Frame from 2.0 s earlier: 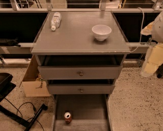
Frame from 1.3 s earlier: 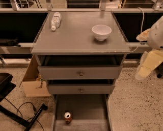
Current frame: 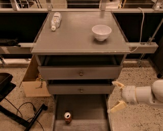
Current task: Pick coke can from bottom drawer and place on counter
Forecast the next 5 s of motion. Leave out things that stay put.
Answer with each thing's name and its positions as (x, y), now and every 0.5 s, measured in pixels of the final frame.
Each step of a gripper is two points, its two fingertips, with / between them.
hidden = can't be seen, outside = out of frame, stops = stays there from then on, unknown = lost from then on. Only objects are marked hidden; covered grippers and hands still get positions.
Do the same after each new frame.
robot gripper with yellow fingers: (112, 82)/(108, 112) (109, 88)/(104, 115) (107, 90)/(103, 116) (103, 91)/(99, 117) (96, 94)/(92, 118) (92, 96)/(89, 120) (89, 99)/(86, 122) (83, 102)/(81, 124) (78, 104)/(77, 125) (73, 106)/(73, 126) (69, 109)/(69, 125)

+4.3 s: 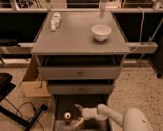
red coke can: (68, 117) (67, 118) (67, 118) (66, 118) (69, 117) (73, 111) (75, 106) (74, 97) (72, 79) (72, 71) (71, 62)
robot gripper with yellow fingers: (75, 105)/(74, 126) (71, 108)/(70, 126) (66, 112)/(66, 125) (63, 114)/(62, 124) (66, 112)/(65, 121) (71, 106)/(70, 116) (72, 100)/(71, 110) (70, 90)/(70, 101) (67, 71)/(66, 83) (67, 63)/(65, 74) (67, 53)/(64, 63)

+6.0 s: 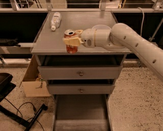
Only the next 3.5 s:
red coke can: (71, 41) (72, 36) (71, 32) (69, 31) stops
robot gripper with yellow fingers: (68, 32)/(63, 40) (69, 27)/(64, 34) (69, 25)/(64, 30) (67, 24)/(62, 28) (67, 24)/(62, 27) (67, 24)/(62, 28) (70, 23)/(60, 29) (72, 22)/(59, 30)

